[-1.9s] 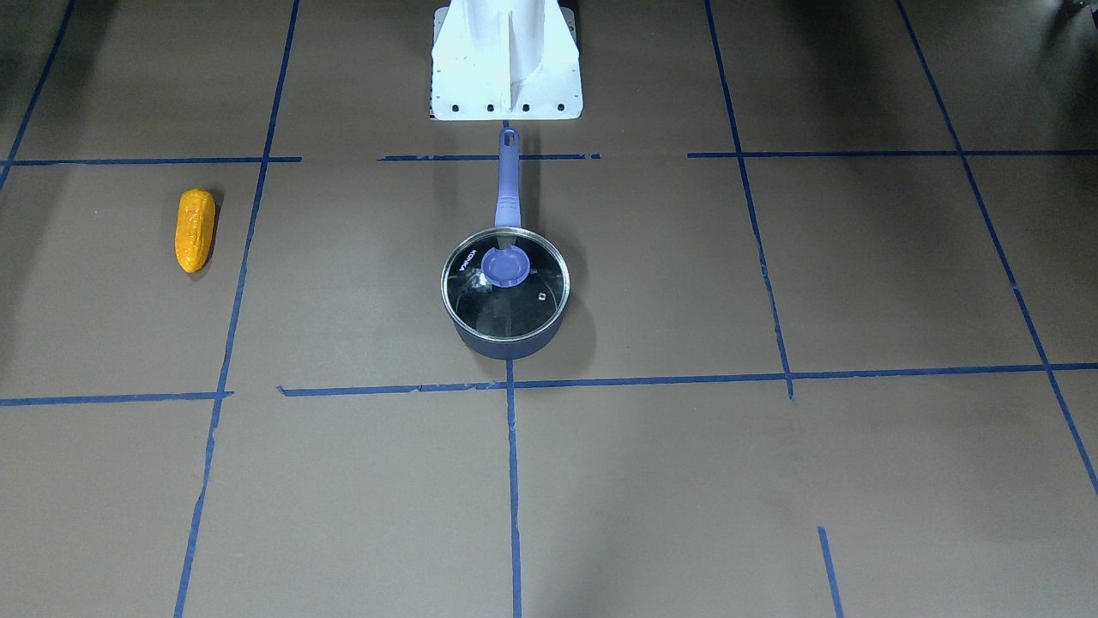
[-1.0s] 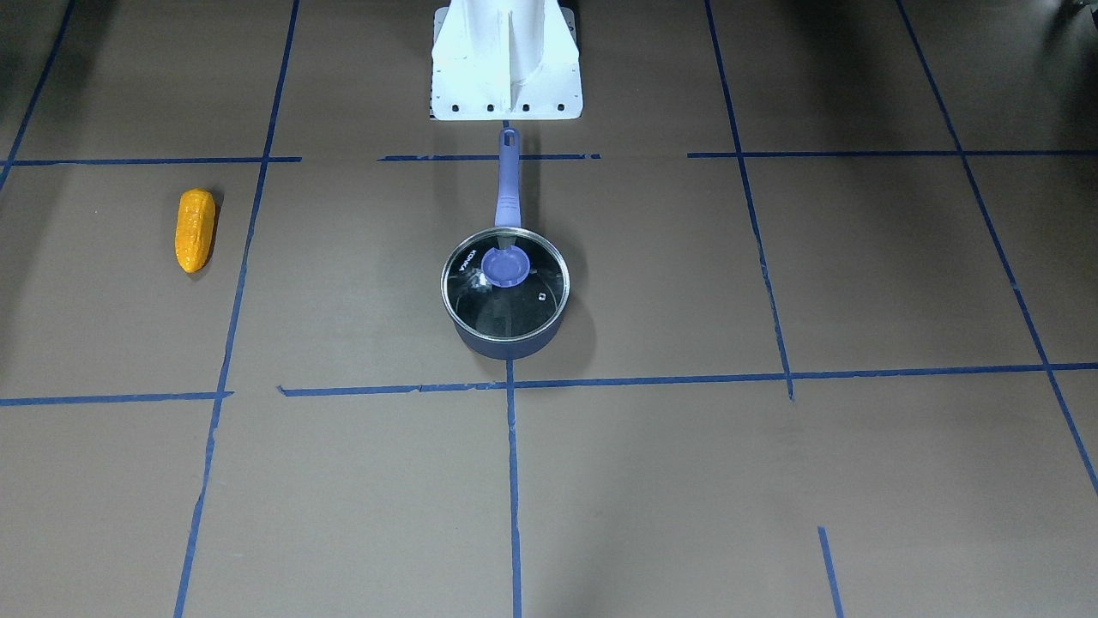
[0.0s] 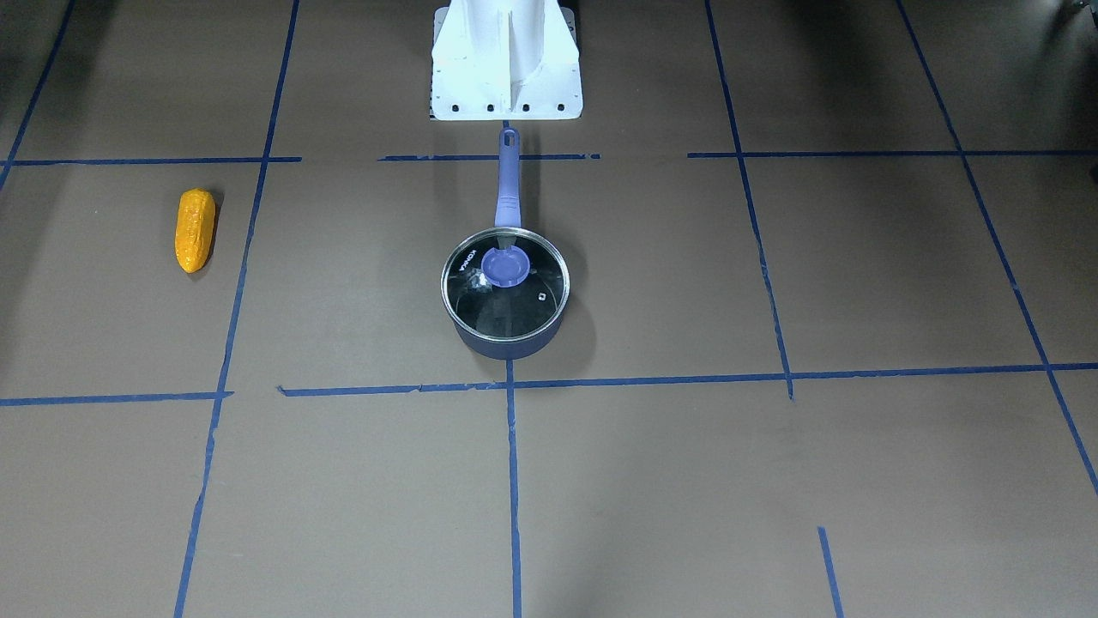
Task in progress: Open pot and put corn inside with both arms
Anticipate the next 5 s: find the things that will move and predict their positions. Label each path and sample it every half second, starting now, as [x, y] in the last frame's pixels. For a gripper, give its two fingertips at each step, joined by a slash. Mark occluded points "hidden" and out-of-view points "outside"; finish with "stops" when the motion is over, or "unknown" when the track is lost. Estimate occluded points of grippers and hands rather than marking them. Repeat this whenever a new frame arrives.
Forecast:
robot's left gripper: outside [1015, 167]/[947, 161] [877, 178]/[807, 173] [752, 162]/[678, 156] [638, 198]/[564, 194] [547, 248]/[474, 246] [530, 272]/[460, 271] [533, 274]/[464, 274] stops

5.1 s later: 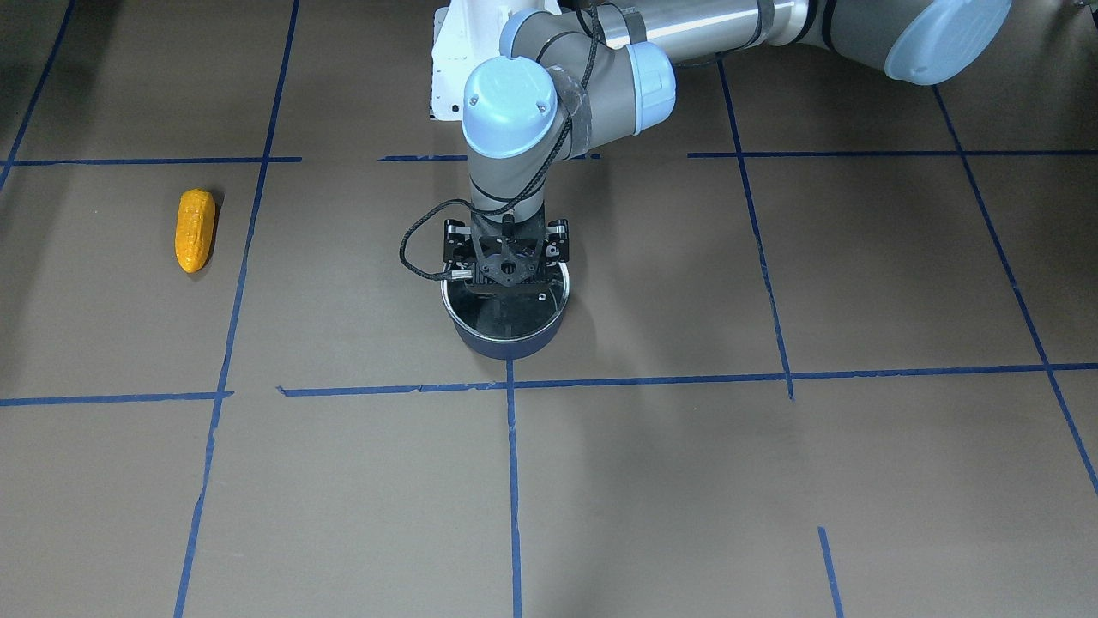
glass lid with blue knob: [504, 283] [504, 283] [503, 282] [520, 272] [554, 254] [595, 252] [637, 253] [656, 257] [666, 262] [680, 268] [681, 268]
robot's left gripper: [536, 274]/[471, 274] [532, 275]/[472, 275] [524, 275]/[477, 275] [525, 253]/[477, 254] [579, 235]/[530, 236] [668, 230]/[620, 230] [687, 236]/[641, 236] [678, 248]/[635, 248] [694, 255]/[653, 255] [700, 261]/[660, 261] [702, 262]/[662, 262]

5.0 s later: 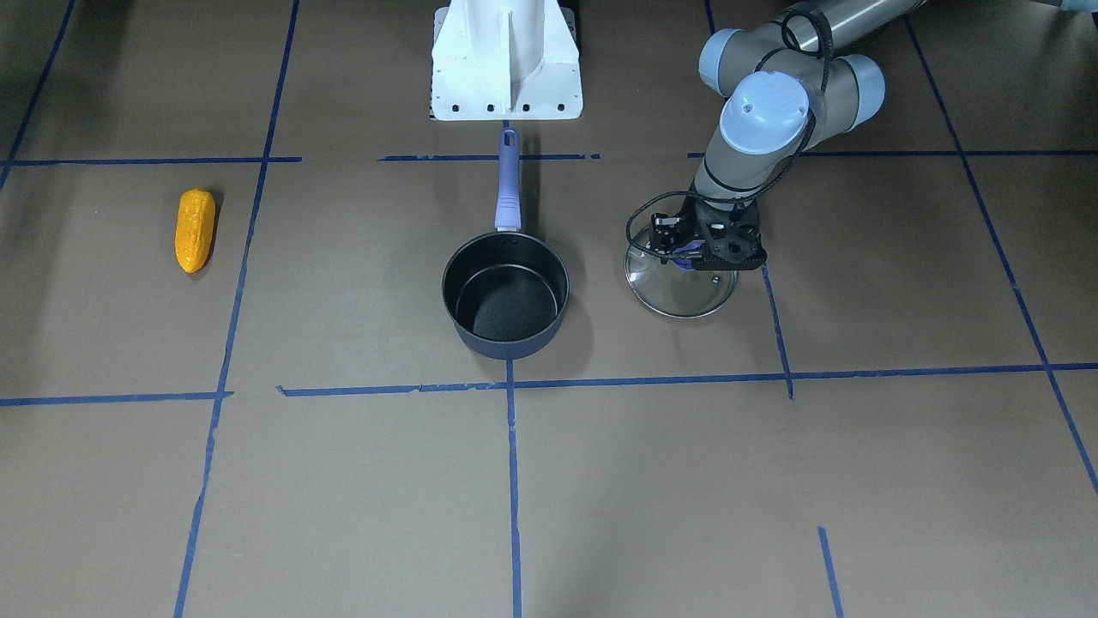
robot's left gripper: [702, 262]/[662, 262] [711, 259]/[662, 260] [717, 257]/[660, 258] [724, 257]/[666, 258] [740, 242]/[680, 245] [755, 237]/[693, 241] [785, 229]/[720, 231] [811, 228]/[744, 228] [840, 233]/[771, 232] [873, 230]/[805, 229] [971, 233]/[899, 230]
robot's right gripper: outside outside outside outside [100, 286]/[37, 289] [175, 270]/[116, 272] [213, 247]/[155, 248] [223, 236]/[165, 236] [224, 236]/[176, 236] [214, 238]/[190, 239] [206, 235]/[182, 234]

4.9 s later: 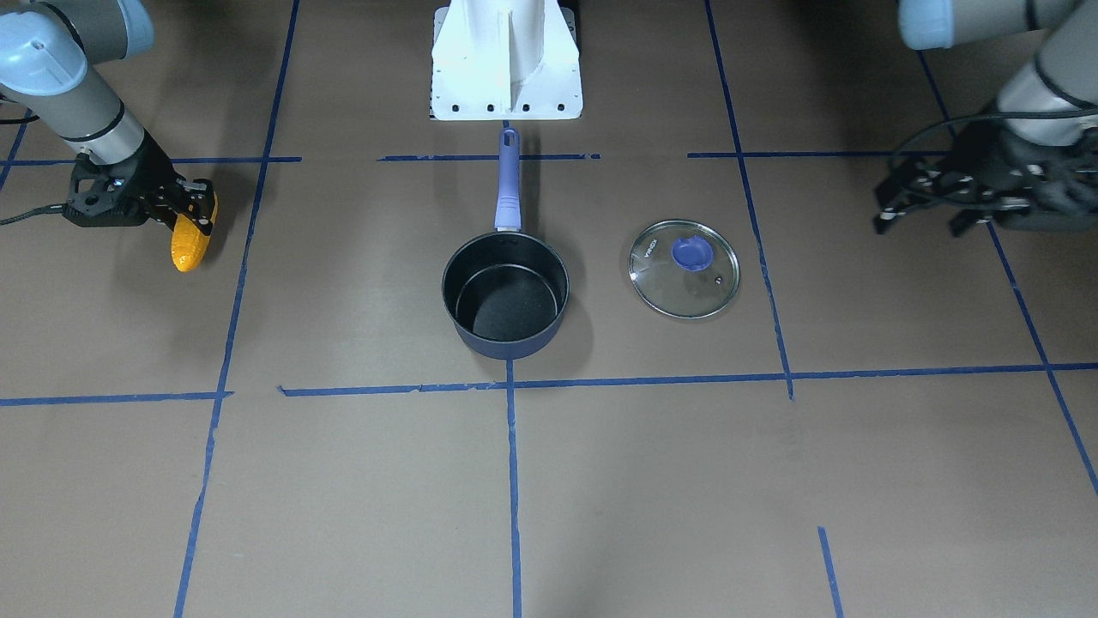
yellow corn cob: [192, 230] [263, 231] [333, 233] [421, 244] [496, 265] [513, 285] [503, 299] stops
robot's left gripper: [945, 233]/[875, 231] [1020, 232]/[945, 226] [1067, 232]/[993, 225] outside/[1052, 233] outside/[1064, 233] outside/[1065, 234] outside/[1066, 234] outside/[1067, 236] outside/[1086, 236] outside outside
robot's right gripper: [208, 237]/[184, 237] [221, 232]/[195, 232] [314, 239]/[285, 239] [446, 245]/[417, 246] [520, 269]/[491, 269] [533, 289]/[506, 289] [539, 282]/[483, 281] [496, 254]/[423, 253] [327, 266]/[244, 273] [139, 294]/[47, 307] [13, 306]/outside

